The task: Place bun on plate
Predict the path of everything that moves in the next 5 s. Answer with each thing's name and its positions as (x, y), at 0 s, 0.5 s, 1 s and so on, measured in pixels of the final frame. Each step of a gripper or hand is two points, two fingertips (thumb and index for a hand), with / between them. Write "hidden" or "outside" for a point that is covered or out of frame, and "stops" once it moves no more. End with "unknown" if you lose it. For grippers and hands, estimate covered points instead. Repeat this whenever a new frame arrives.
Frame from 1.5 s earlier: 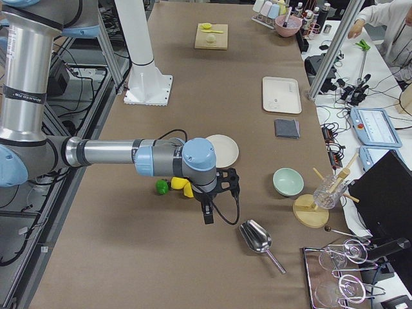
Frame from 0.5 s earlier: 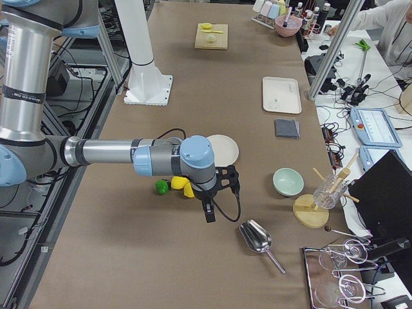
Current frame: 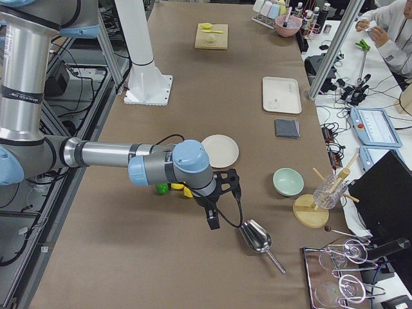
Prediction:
round cream plate: (219, 151) (219, 151) (219, 151) (219, 151) (219, 151) (219, 151) (219, 151) (218, 152) (218, 152) (220, 147) (222, 142)
hand on the left: (367, 26)/(362, 28) (361, 32)/(355, 35) (354, 38)/(348, 41) (353, 39)/(347, 41) (355, 38)/(349, 37) (354, 38)/(348, 37) (354, 38)/(348, 37) (354, 38)/(349, 37) (355, 37)/(349, 37) (353, 38)/(347, 40) (351, 40)/(345, 42)
hand on the right: (375, 28)/(371, 30) (369, 33)/(365, 35) (363, 38)/(358, 40) (360, 40)/(354, 43) (359, 39)/(354, 43) (360, 38)/(355, 41) (360, 38)/(355, 41) (360, 39)/(355, 42) (359, 40)/(354, 44) (361, 38)/(356, 42) (363, 36)/(358, 39)
robot's right gripper: (213, 202)/(217, 225) (211, 207)/(214, 232) (209, 202)/(209, 226) (214, 185)/(212, 207) (216, 173)/(213, 192) (218, 159)/(215, 175) (216, 159)/(213, 171) (214, 163)/(212, 174) (214, 165)/(213, 174) (214, 163)/(213, 167) (214, 162)/(214, 162)

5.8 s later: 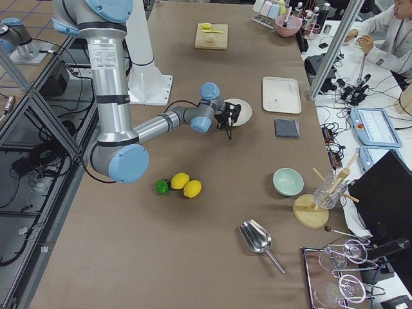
round cream plate: (235, 112) (227, 102) (219, 92) (216, 87) stops
small pale bun: (210, 39) (210, 39) (210, 39) (210, 39) (210, 39) (210, 39) (210, 39) (210, 39) (211, 43) (214, 56) (217, 69)
hand on the left: (350, 40)/(344, 42) (352, 38)/(347, 39) (355, 36)/(350, 36) (357, 35)/(352, 34) (359, 34)/(353, 34) (361, 34)/(355, 34) (359, 36)/(353, 35) stops
robot's left gripper: outside outside outside (236, 4)/(233, 7) (230, 26)/(227, 30) (219, 33)/(216, 37) (212, 35)/(209, 39) (210, 41)/(207, 45) (209, 43)/(209, 44) (216, 54)/(216, 54) (217, 76)/(217, 76)
robot's right gripper: (228, 126)/(228, 127) (222, 101)/(222, 102) (212, 93)/(210, 97) (224, 88)/(219, 100) (237, 97)/(235, 111) (240, 118)/(241, 135) (237, 132)/(239, 151) (236, 135)/(238, 153) stops

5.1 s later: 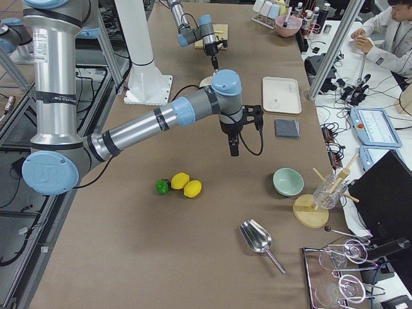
small pale bun: (217, 71) hidden hidden hidden (211, 88) stops
hand on the left: (357, 37)/(351, 38) (360, 34)/(355, 35) (362, 31)/(357, 33) (360, 31)/(354, 31) (352, 31)/(346, 30) (326, 37)/(319, 35) (334, 35)/(329, 35) (343, 34)/(339, 34) (352, 35)/(348, 35) (360, 39)/(356, 40) (360, 40)/(356, 41)
robot's left gripper: (217, 79)/(217, 79) (214, 85)/(214, 86) (214, 72)/(213, 74) (228, 45)/(227, 49) (243, 14)/(239, 19) outside outside outside/(220, 0) outside/(217, 2) outside outside
robot's right gripper: (234, 136)/(236, 155) (232, 137)/(233, 156) (230, 143)/(231, 162) (225, 157)/(228, 177) (222, 166)/(223, 188) (209, 175)/(209, 198) (192, 195)/(188, 219) (194, 204)/(192, 229) (197, 204)/(194, 227) stops

